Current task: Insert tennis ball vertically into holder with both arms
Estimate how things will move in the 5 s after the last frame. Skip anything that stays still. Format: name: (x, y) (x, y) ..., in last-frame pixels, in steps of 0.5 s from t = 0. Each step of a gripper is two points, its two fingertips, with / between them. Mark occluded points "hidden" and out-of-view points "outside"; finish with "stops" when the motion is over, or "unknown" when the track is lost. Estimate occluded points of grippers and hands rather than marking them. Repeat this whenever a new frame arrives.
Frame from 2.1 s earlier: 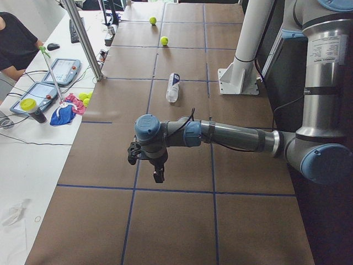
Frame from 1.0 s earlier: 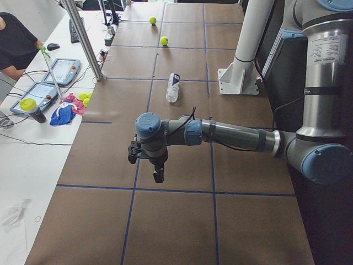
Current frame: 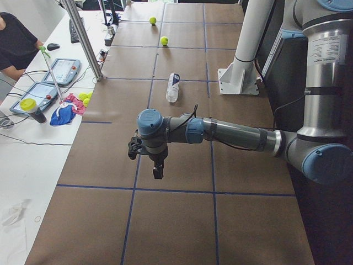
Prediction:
clear tennis ball can: (173, 88) (173, 88) (173, 88) (173, 88) (173, 88) (173, 88) (173, 88) (173, 88) (173, 88) (172, 83) (172, 76)
robot's left gripper: (161, 176)/(164, 157) (159, 159)/(164, 142) (153, 120)/(164, 109) (162, 86)/(175, 80) (167, 74)/(180, 71) (170, 73)/(183, 73) (171, 74)/(183, 76) (170, 76)/(182, 79) (169, 79)/(181, 82) (169, 82)/(180, 84) (168, 81)/(177, 83)

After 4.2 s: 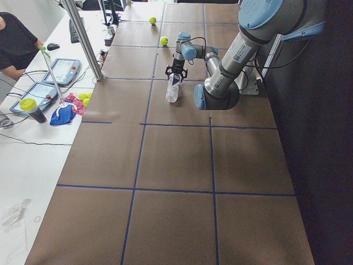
clear tennis ball can: (173, 88) (172, 81) (172, 73) (171, 66) (171, 65) (171, 65) (171, 65) (172, 66) stops
robot's left gripper: (169, 80)/(181, 83) (169, 82)/(179, 84) (167, 77)/(176, 79) (165, 56)/(173, 57) (161, 49)/(169, 47) (162, 53)/(170, 49) (165, 57)/(172, 53) (166, 60)/(173, 55) stops
robot's right gripper: (179, 3)/outside (179, 3)/outside (179, 3)/outside (179, 3)/outside (177, 3)/outside (176, 7)/(174, 4) (171, 13)/(169, 9) (167, 18)/(165, 14) (165, 26)/(163, 21) (167, 35)/(165, 29) (166, 42)/(164, 35)

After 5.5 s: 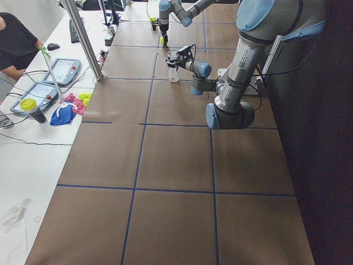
yellow tennis ball: (164, 41) (166, 39) (168, 38) (170, 38) (172, 42) (174, 48) (175, 63) (175, 76) stops
robot's right gripper: (165, 44)/(163, 38) (163, 41)/(162, 37) (165, 35)/(164, 32) (171, 42)/(170, 39) (175, 47)/(175, 45) (174, 50)/(174, 47) (173, 50)/(173, 46) (172, 49)/(172, 45) (164, 39)/(164, 34) (156, 25)/(155, 18) (150, 17)/(148, 9)

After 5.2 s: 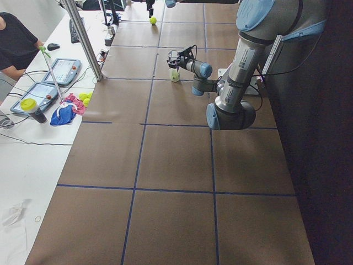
yellow tennis ball: (153, 21) (153, 21) (153, 21) (153, 21) (154, 22) (157, 24) (160, 25) (166, 32) (174, 41) (176, 46) (175, 52)
robot's right gripper: (150, 17)/(148, 10) (152, 20)/(150, 13) (154, 22)/(151, 15) (155, 24)/(152, 17) (152, 23)/(150, 17) (148, 18)/(146, 13) (154, 21)/(154, 16) (166, 36)/(168, 33) (174, 45)/(176, 43) (175, 48)/(177, 46) (175, 49)/(177, 47)

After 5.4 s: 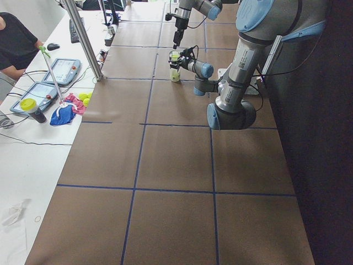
yellow tennis ball: (174, 56) (175, 69) (175, 70) (175, 70) hidden hidden hidden hidden (175, 70) stops
robot's left gripper: (169, 61)/(178, 55) (169, 61)/(178, 55) (169, 60)/(178, 55) (170, 51)/(180, 45) (164, 42)/(175, 34) (149, 50)/(158, 42) (131, 77)/(141, 69) (123, 108)/(131, 97) (115, 135)/(124, 121) (122, 155)/(130, 138) (145, 182)/(148, 162)
robot's right gripper: (175, 49)/(177, 47) (174, 49)/(177, 46) (172, 46)/(176, 43) (162, 31)/(167, 29) (159, 23)/(164, 21) (159, 19)/(162, 15) (158, 14)/(159, 9) (158, 8)/(159, 3) (161, 4)/outside (168, 3)/outside (169, 2)/outside

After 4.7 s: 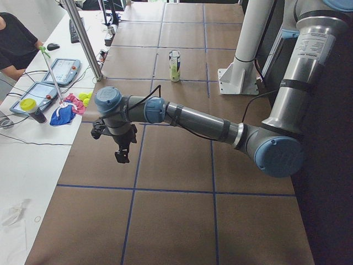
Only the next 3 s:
robot's left gripper: (129, 163)/(136, 145) (149, 187)/(152, 167) (155, 186)/(158, 165) (155, 185)/(158, 166) (162, 189)/(164, 169) (164, 189)/(166, 169) (164, 187)/(167, 167)

